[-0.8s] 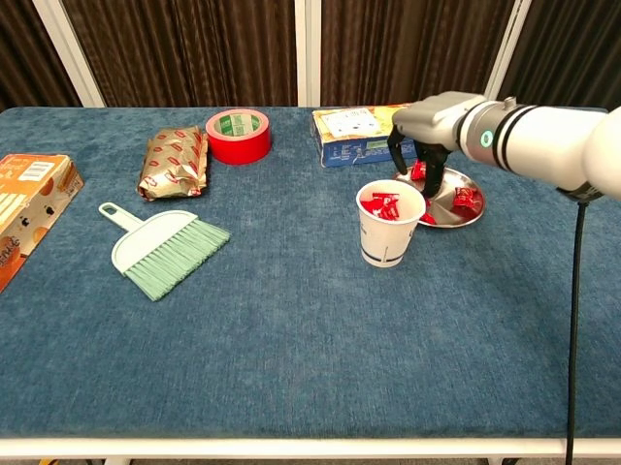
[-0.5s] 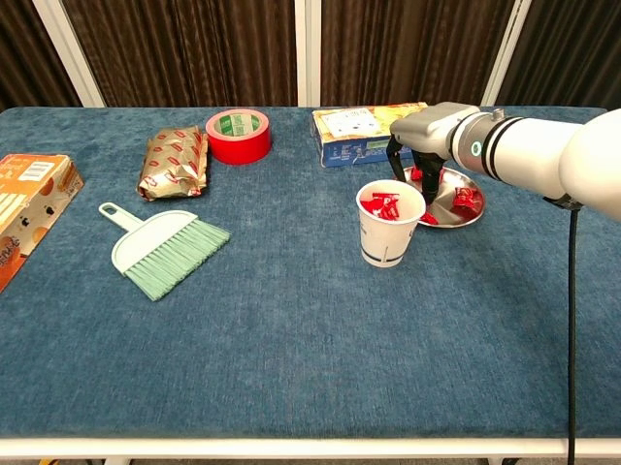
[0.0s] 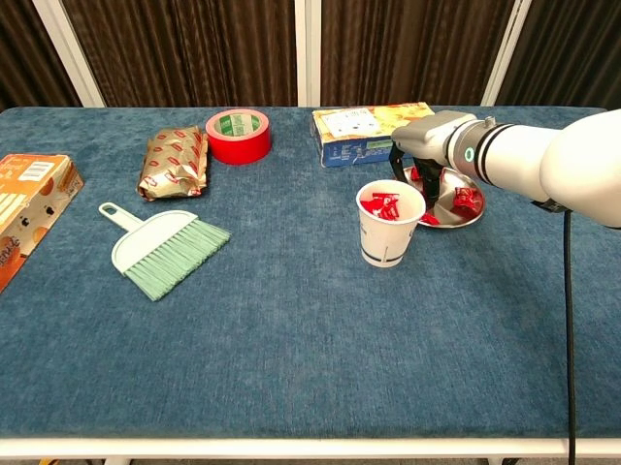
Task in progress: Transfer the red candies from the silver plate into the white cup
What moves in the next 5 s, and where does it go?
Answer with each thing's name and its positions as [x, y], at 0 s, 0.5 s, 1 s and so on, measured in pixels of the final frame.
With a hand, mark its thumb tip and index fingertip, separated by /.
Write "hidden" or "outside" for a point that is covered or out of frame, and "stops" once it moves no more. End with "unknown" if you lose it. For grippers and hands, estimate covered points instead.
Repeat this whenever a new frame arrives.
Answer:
red wrapped candy: hidden hidden hidden hidden hidden hidden [409, 171] [402, 151] [398, 200] [397, 211] [397, 211]
five-fingered robot hand: [405, 186]/[428, 206] [404, 189]/[425, 205] [409, 171]/[424, 189] [411, 171]/[426, 190] [408, 186]/[427, 204] [406, 184]/[424, 199] [411, 161]/[419, 180] [397, 140]/[408, 162] [379, 162]/[403, 194] [408, 108]/[431, 146] [475, 151]/[489, 176]

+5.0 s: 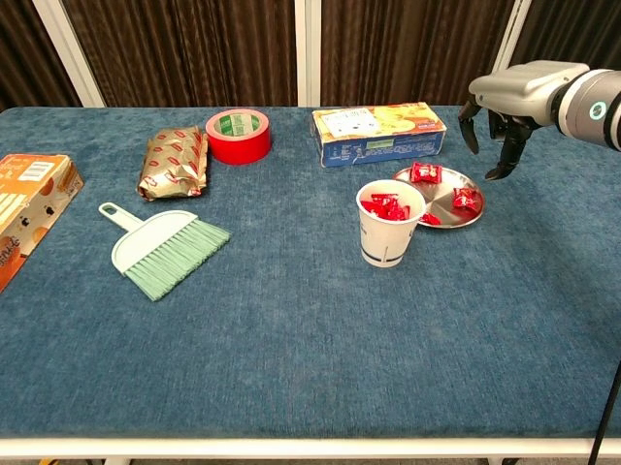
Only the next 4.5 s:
red wrapped candy: [467, 199] [467, 199] [467, 199] [460, 199] [462, 198] [453, 178] [404, 152] [391, 182] [394, 191] [395, 195]
five-fingered robot hand: [475, 151]/[489, 176] [471, 165]/[491, 187] [459, 178]/[480, 197] [450, 189]/[472, 205] [456, 192]/[471, 211] [451, 171]/[464, 187] [399, 143]/[413, 163] [386, 173]/[401, 191] [378, 120]/[412, 152] outside

